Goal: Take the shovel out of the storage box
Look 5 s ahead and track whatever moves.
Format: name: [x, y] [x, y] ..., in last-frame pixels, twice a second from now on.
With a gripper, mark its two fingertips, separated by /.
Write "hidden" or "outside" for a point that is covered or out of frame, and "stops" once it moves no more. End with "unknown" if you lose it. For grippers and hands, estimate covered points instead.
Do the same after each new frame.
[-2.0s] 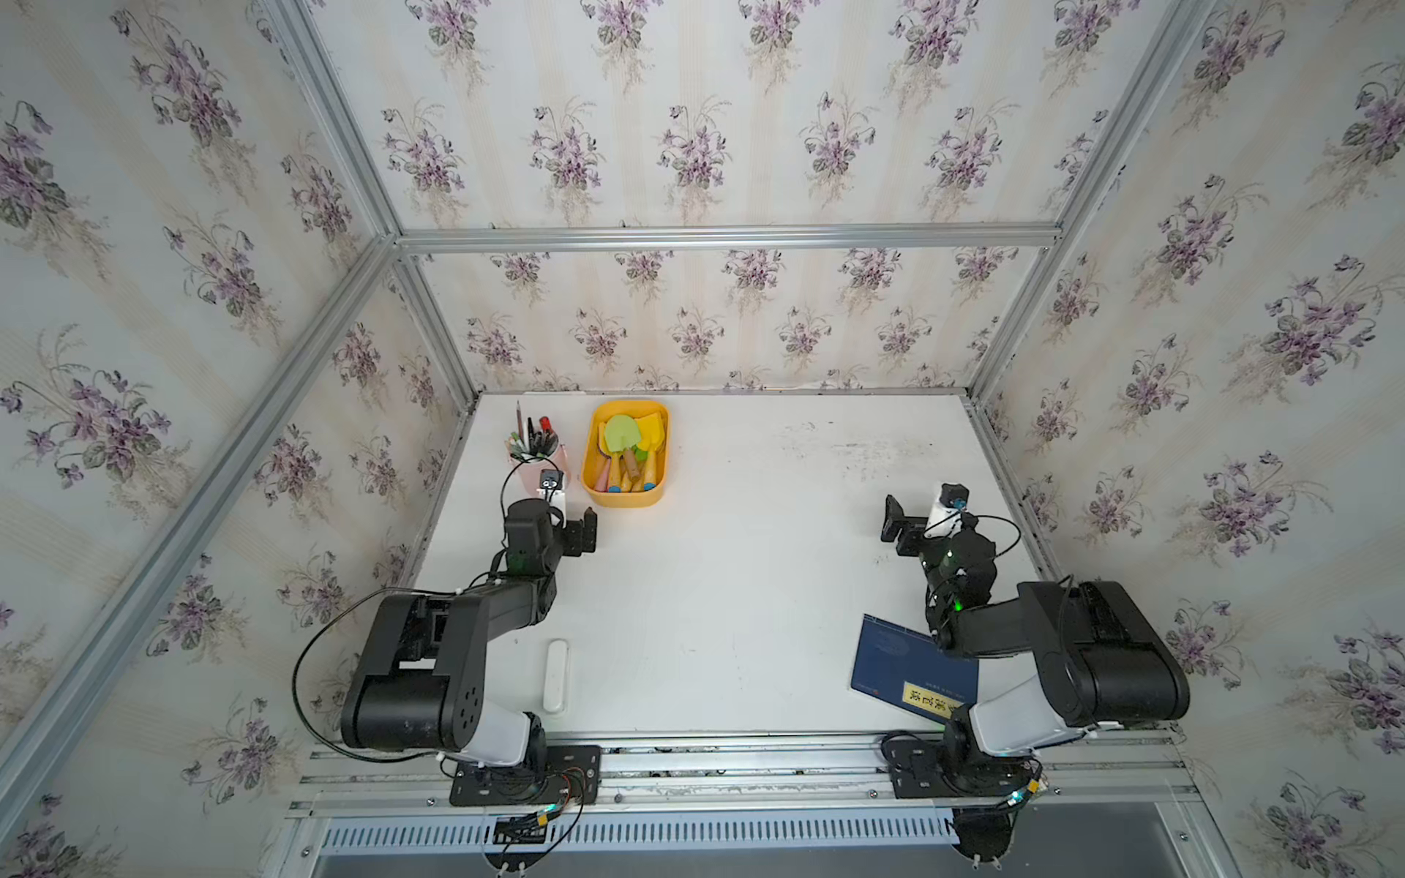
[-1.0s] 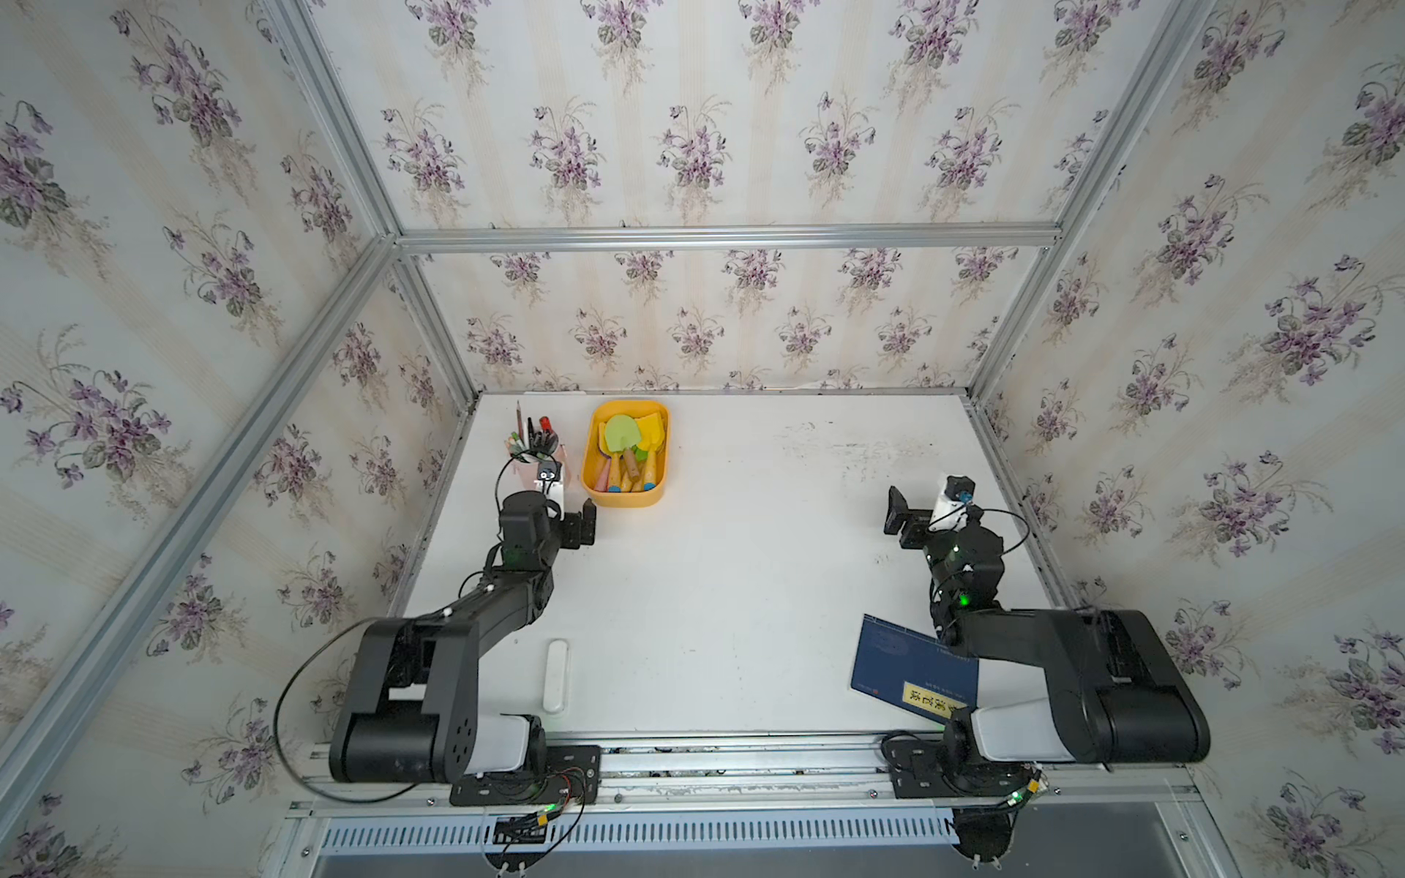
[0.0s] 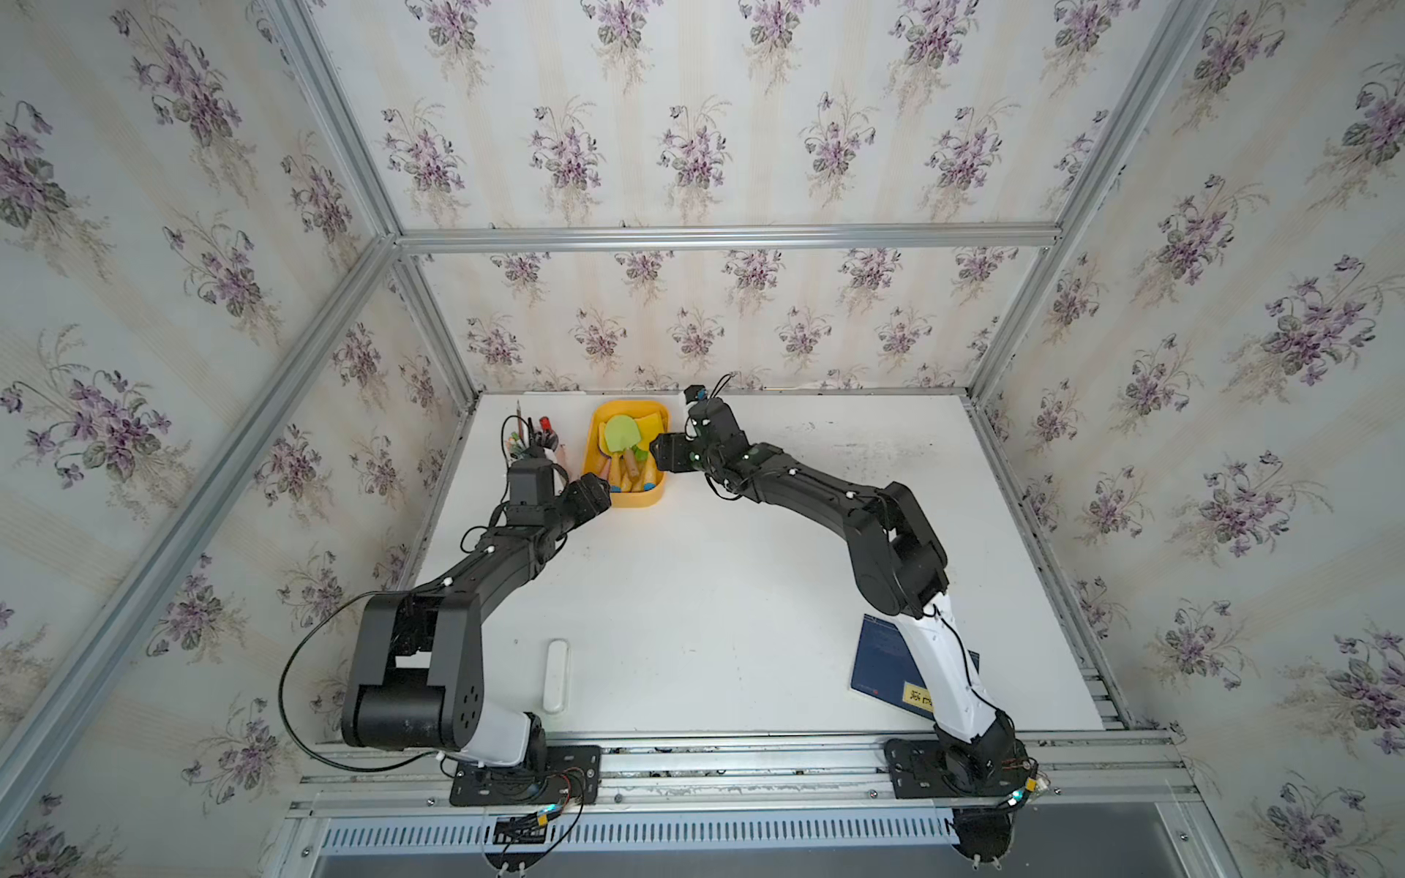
yellow storage box: [628, 452] [628, 459] [633, 490] [640, 531] stops
light green shovel with wooden handle: [623, 446] [624, 452] [629, 484] [636, 524] [635, 530] [634, 531] [633, 532] [639, 527] [665, 502] [692, 478] [706, 476]
yellow shovel with blue-tipped handle: [650, 450] [650, 455] [656, 482] [665, 525] [663, 534] stops
yellow shovel with blue-tipped handle: [617, 454] [619, 462] [626, 497] [631, 537] stops
bright green shovel with yellow handle: [634, 454] [635, 460] [640, 491] [647, 535] stops
purple shovel with pink handle: [608, 457] [610, 465] [616, 502] [620, 543] stops
robot's left gripper: [572, 506]/[607, 485] [575, 505]/[607, 485] [589, 506]/[613, 493] [593, 546]/[609, 538] [594, 556]/[608, 550] [582, 554]/[604, 543] [581, 561]/[598, 547] [583, 563]/[600, 549] [583, 552]/[599, 539] [608, 516]/[624, 498] [654, 508]/[679, 491]
robot's right gripper: [652, 445]/[686, 443] [657, 459]/[668, 458] [675, 486]/[681, 485] [677, 556]/[687, 554] [667, 563]/[682, 561] [654, 540]/[675, 535] [623, 546]/[646, 537] [632, 558]/[650, 550] [634, 546]/[647, 542] [665, 512]/[679, 510] [731, 513]/[744, 513]

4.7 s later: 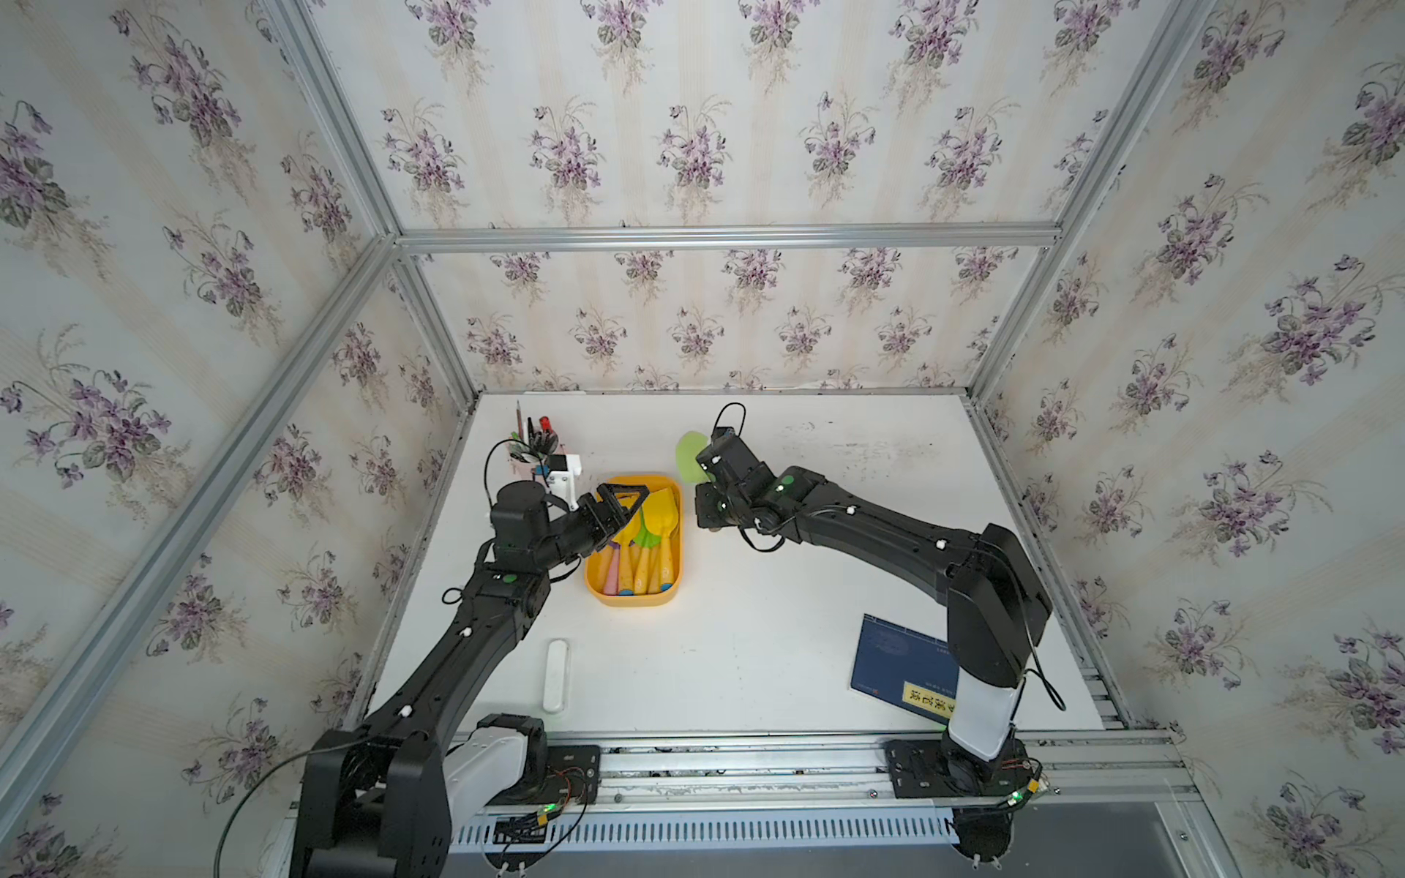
light green shovel with wooden handle: [700, 470] [709, 480] [717, 490] stops
robot's left gripper: [628, 509]/[646, 490] [663, 510]/[689, 495] [666, 514]/[694, 501] [663, 514]/[693, 502] [631, 509]/[660, 495] [593, 546]/[618, 530] [593, 560]/[618, 544] stops
robot's right gripper: [700, 504]/[714, 503] [729, 517]/[741, 517] [723, 516]/[735, 517] [720, 518]/[739, 519] [712, 506]/[735, 506] [628, 537]/[650, 532] [647, 555]/[669, 549] stops

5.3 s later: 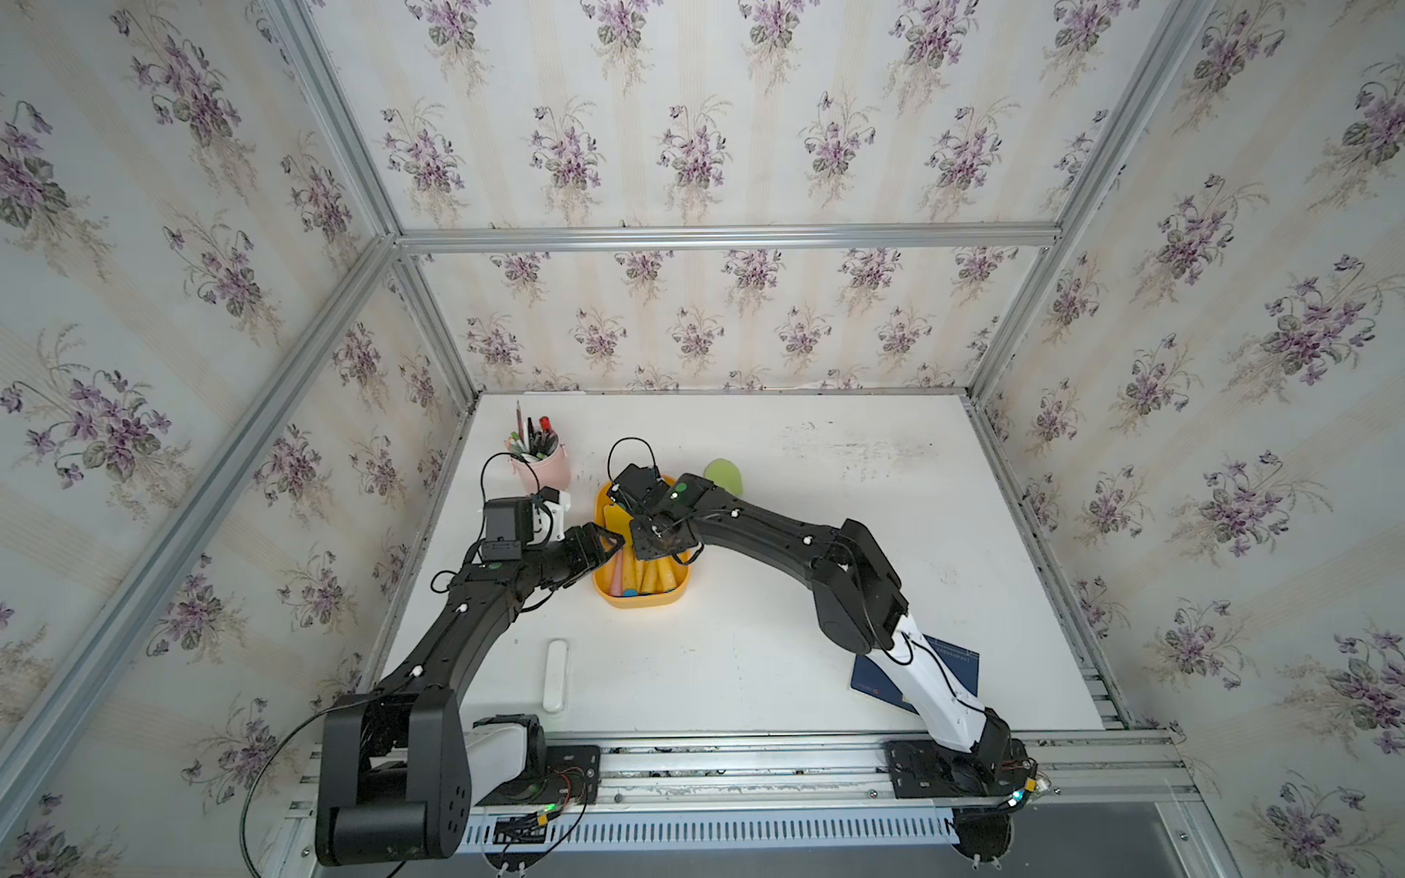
yellow shovel with blue-tipped handle: [665, 536] [678, 516] [723, 507] [768, 498] stops
robot's left gripper: [599, 556]/[622, 540] [622, 521]/[639, 503] [696, 496]/[725, 476] [707, 497]/[740, 477] [698, 499]/[733, 481] [687, 505]/[721, 486] [685, 507]/[719, 488] [685, 506]/[719, 487] [683, 504]/[717, 485] [677, 505]/[712, 487] [584, 540]/[622, 519]
robot's right gripper: [653, 544]/[663, 541] [674, 506]/[685, 505] [777, 496]/[787, 496] [776, 500]/[785, 499] [771, 505]/[780, 505] [763, 506]/[773, 506] [764, 509]/[777, 508] [751, 509]/[772, 508] [755, 514]/[774, 513] [753, 501]/[776, 500] [695, 515]/[718, 511]

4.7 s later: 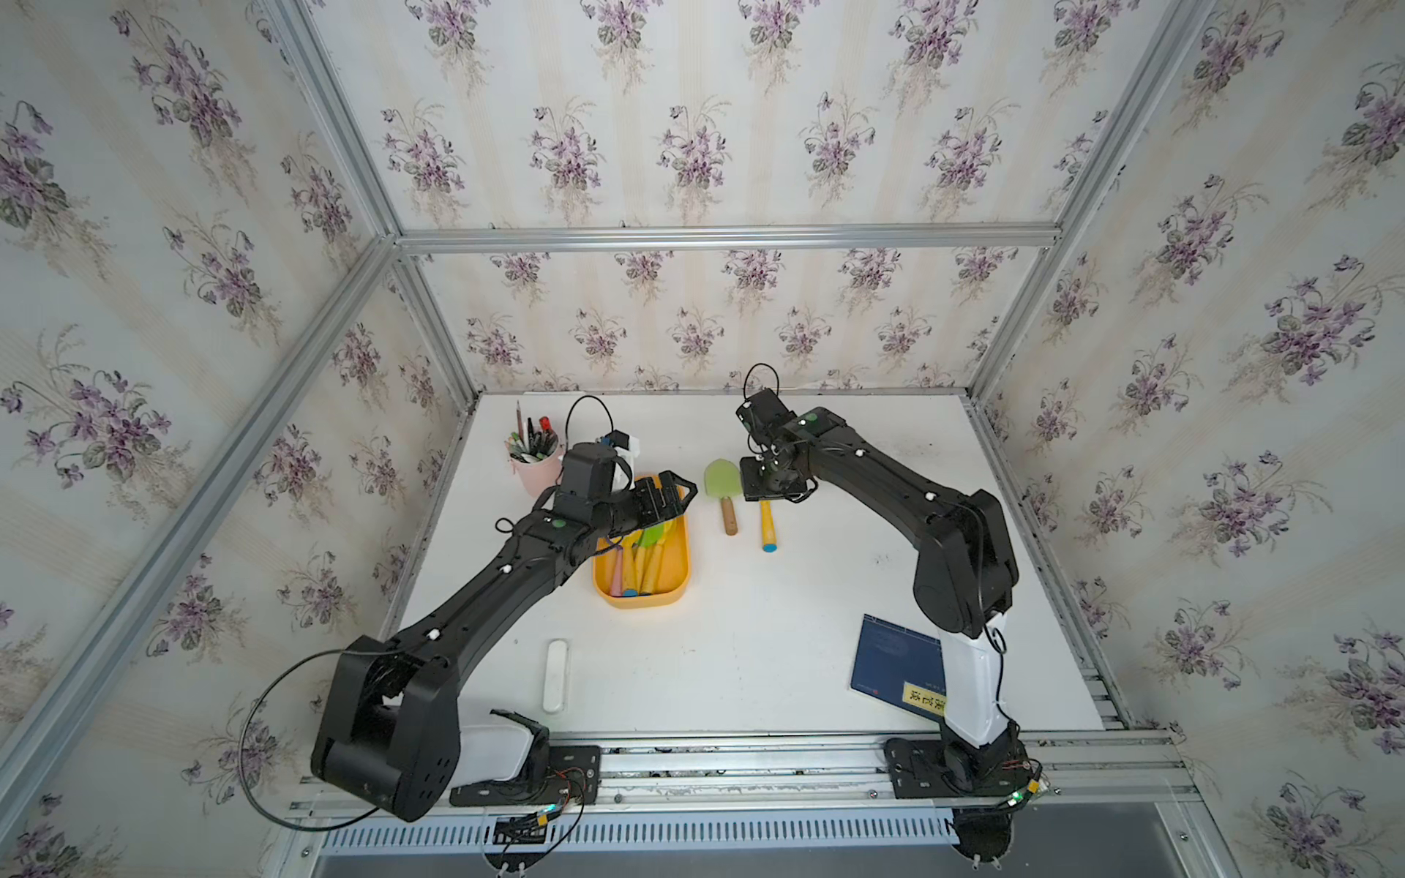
yellow shovel with blue-tipped handle: [626, 544] [626, 544] [626, 544] [629, 537] [634, 525] [639, 514] [693, 492] [773, 481] [807, 484] [814, 496] [812, 502]
robot's left gripper: [655, 504]/[694, 489] [575, 552]/[606, 529] [573, 558]/[591, 532] [578, 567]/[596, 540] [580, 564]/[599, 538] [578, 545]/[598, 524] [594, 529]/[616, 511] [586, 507]/[613, 490] [693, 493]/[726, 478] [747, 492]/[782, 478] [753, 505]/[788, 491]
robot's right gripper: [747, 494]/[771, 492] [646, 540]/[669, 534] [615, 567]/[638, 561] [621, 571]/[637, 566] [622, 567]/[634, 564] [643, 535]/[655, 533] [694, 515]/[706, 515] [769, 504]/[781, 505] [810, 510]/[821, 512] [813, 515]/[824, 516] [809, 522]/[820, 524]

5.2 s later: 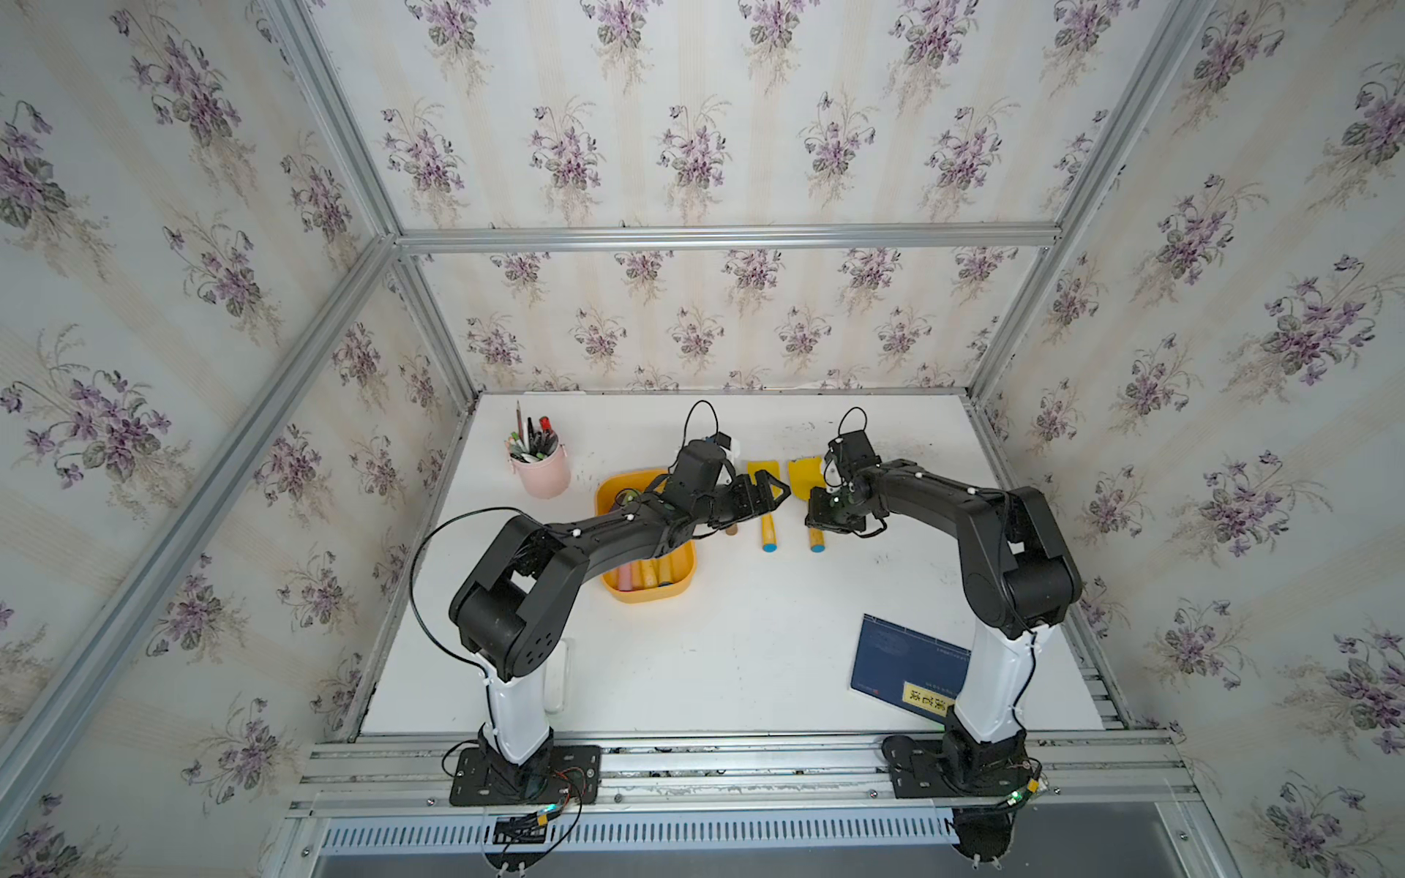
bright green shovel with yellow handle: [643, 538] [643, 538] [643, 538] [643, 538] [643, 538] [643, 538] [643, 538] [642, 538] [637, 528] [664, 495] [803, 469]
robot's left gripper: [754, 504]/[789, 491] [753, 507]/[789, 493] [755, 505]/[790, 491] [753, 501]/[788, 488] [638, 495]/[671, 477] [583, 551]/[608, 526] [584, 553]/[606, 528] [590, 556]/[614, 532] [591, 550]/[615, 525] [613, 518]/[633, 493] [711, 492]/[741, 476]
robot's right gripper: [807, 523]/[817, 525] [804, 523]/[815, 525] [803, 525]/[819, 528] [804, 511]/[826, 514] [729, 493]/[752, 491] [644, 537]/[664, 532] [636, 559]/[654, 554] [638, 562]/[651, 559] [638, 557]/[647, 555] [654, 512]/[664, 510] [798, 488]/[808, 489]

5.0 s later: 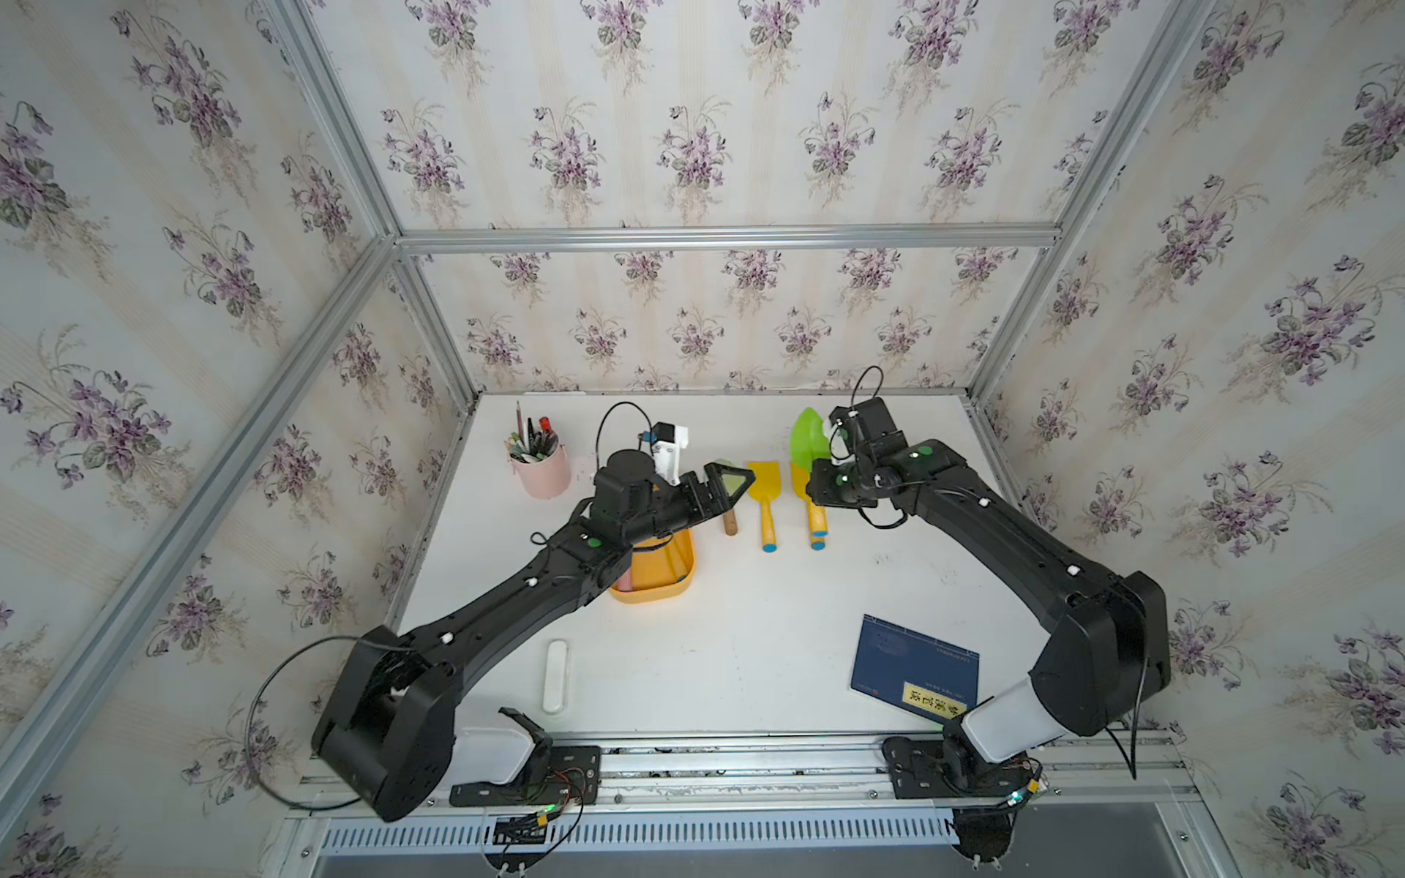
bright green shovel with yellow handle: [812, 468] [859, 493] stops
robot's left gripper: [721, 490]/[751, 474] [808, 475]/[845, 462] [810, 492]/[845, 479] [809, 494]/[845, 482] [808, 492]/[845, 480] [800, 490]/[838, 478] [687, 484]/[719, 470] [599, 548]/[624, 525] [600, 559]/[625, 536] [604, 556]/[628, 535] [614, 556]/[638, 535]
robot's right gripper: [807, 490]/[818, 491] [866, 510]/[875, 512] [855, 516]/[865, 517] [853, 517]/[862, 518] [849, 518]/[866, 520] [856, 509]/[875, 512] [762, 482]/[782, 480] [643, 523]/[663, 517] [650, 546]/[671, 540] stops

